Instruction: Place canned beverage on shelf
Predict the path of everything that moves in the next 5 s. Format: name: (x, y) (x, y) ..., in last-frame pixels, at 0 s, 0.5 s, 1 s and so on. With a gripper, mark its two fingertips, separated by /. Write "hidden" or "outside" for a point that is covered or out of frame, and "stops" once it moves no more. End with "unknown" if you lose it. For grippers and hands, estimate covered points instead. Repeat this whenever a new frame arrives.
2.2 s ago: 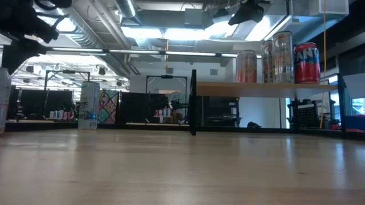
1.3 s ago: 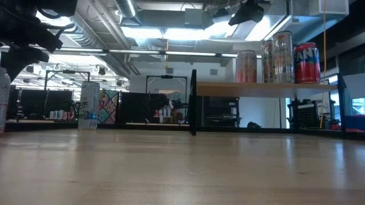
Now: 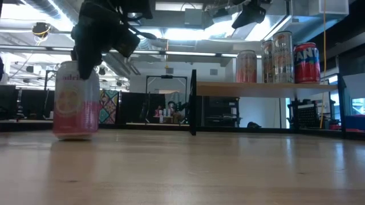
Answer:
pink and white Spindrift can: (77, 100) (83, 96) (83, 102) (83, 102) (83, 102) (83, 102) (83, 102) (83, 102) (86, 96) (94, 81) (101, 65)
robot's left gripper: (81, 88)/(85, 82) (86, 86)/(91, 76) (84, 84)/(90, 73) (87, 48)/(87, 30) (59, 47)/(44, 23) (46, 77)/(15, 55) (60, 92)/(31, 75) (63, 91)/(37, 76) stops
robot's right gripper: (234, 7)/(234, 28) (235, 9)/(234, 29) (235, 9)/(234, 29) (230, 3)/(230, 25) outside/(190, 12) (130, 13)/(142, 40) (89, 42)/(110, 63) (76, 74)/(101, 87) (81, 76)/(100, 85) (77, 78)/(101, 89) (76, 81)/(96, 90)

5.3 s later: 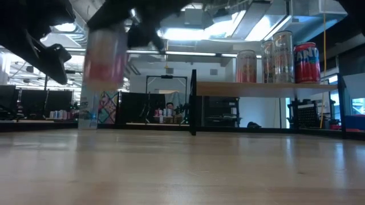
pink and white Spindrift can: (106, 56) (164, 26) (210, 17) (235, 32) (247, 51) (246, 57) (242, 48) (248, 54) (255, 60) (258, 62) (259, 62)
robot's left gripper: (66, 84)/(40, 66) (67, 83)/(42, 66) (67, 83)/(43, 66) (68, 82)/(44, 64) (69, 82)/(45, 65) (69, 82)/(45, 65) (71, 82)/(48, 65) (71, 82)/(50, 65) (72, 81)/(50, 63) stops
robot's right gripper: (92, 39)/(109, 54) outside/(162, 8) outside/(205, 6) (227, 18)/(235, 26) (236, 41)/(246, 45) (235, 48)/(245, 52) (231, 36)/(241, 43) (241, 42)/(254, 46) (245, 53)/(259, 56) (244, 53)/(262, 55) (245, 51)/(264, 53)

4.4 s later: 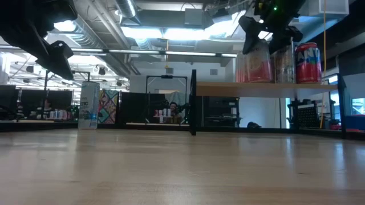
robot's left gripper: (72, 80)/(50, 62) (72, 80)/(50, 62) (72, 80)/(50, 62) (72, 80)/(50, 62) (73, 80)/(51, 62) (72, 80)/(50, 62) (71, 81)/(50, 62) (71, 80)/(50, 62) (79, 71)/(59, 47) (83, 66)/(64, 40) (84, 66)/(67, 41)
robot's right gripper: (245, 53)/(262, 56) (244, 51)/(264, 53) (239, 39)/(258, 42) (241, 25)/(257, 34) (262, 47)/(281, 49) (258, 52)/(278, 55) (261, 55)/(282, 55) (264, 59)/(284, 59) (265, 31)/(280, 48) outside outside

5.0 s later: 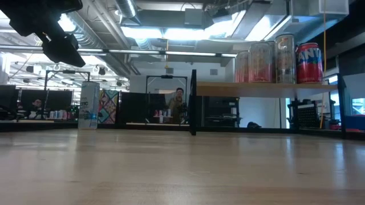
white and blue Celsius can: hidden hidden hidden hidden (277, 14) (250, 72) (246, 91) (241, 95) stops
robot's left gripper: (84, 66)/(67, 41) (84, 66)/(66, 41) (84, 67)/(66, 41) (84, 66)/(66, 41) (75, 55)/(46, 23) (82, 47)/(59, 13) (82, 47)/(61, 14) (83, 47)/(61, 14) (82, 48)/(61, 15) (78, 47)/(53, 12) (75, 47)/(48, 9)
robot's right gripper: outside outside outside outside outside (252, 47)/(258, 57) (248, 71)/(254, 77) (232, 67)/(244, 79) (235, 8)/(242, 26) (240, 13)/(255, 41) (231, 54)/(246, 67)

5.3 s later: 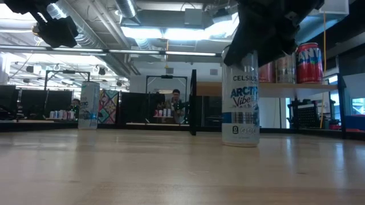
white and blue Celsius can: (241, 95) (232, 68) (223, 41) (221, 49) (221, 59) stops
robot's left gripper: (75, 47)/(49, 10) (78, 34)/outside (83, 23)/outside (91, 28)/outside (93, 28)/outside (92, 29)/outside (92, 29)/outside (92, 28)/outside (103, 4)/outside (103, 32)/(118, 25) (88, 68)/(103, 69)
robot's right gripper: (227, 70)/(242, 77) (216, 27)/(225, 38) (212, 5)/(221, 11) (210, 33)/(217, 37) (213, 43)/(220, 46) (214, 46)/(221, 48) (214, 48)/(221, 50) (213, 46)/(223, 50) (216, 13)/(225, 19) (224, 2)/(229, 10) (224, 4)/(228, 11)

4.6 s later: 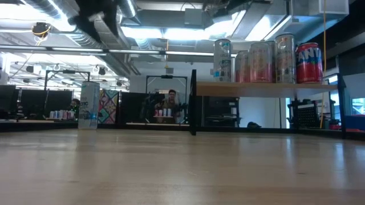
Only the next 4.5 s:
white and blue Celsius can: (89, 105) (89, 105) (89, 105) (88, 105) (91, 87) (107, 58) (155, 63) (174, 81) (176, 86) (176, 87)
robot's left gripper: (102, 42)/(117, 37) (87, 71)/(102, 73) (86, 81)/(100, 82) (84, 89)/(95, 90) (83, 68)/(91, 66) (98, 40)/(109, 32) (142, 34)/(159, 23) (159, 58)/(178, 47) (161, 55)/(185, 39) (134, 18)/(144, 0)
robot's right gripper: (223, 3)/(228, 10) (225, 4)/(228, 11) (224, 3)/(227, 11) (224, 3)/(227, 11) outside/(222, 11) outside/(244, 15) (300, 14)/(285, 31) (315, 9)/(298, 29) (314, 8)/(298, 29) outside/(296, 24)

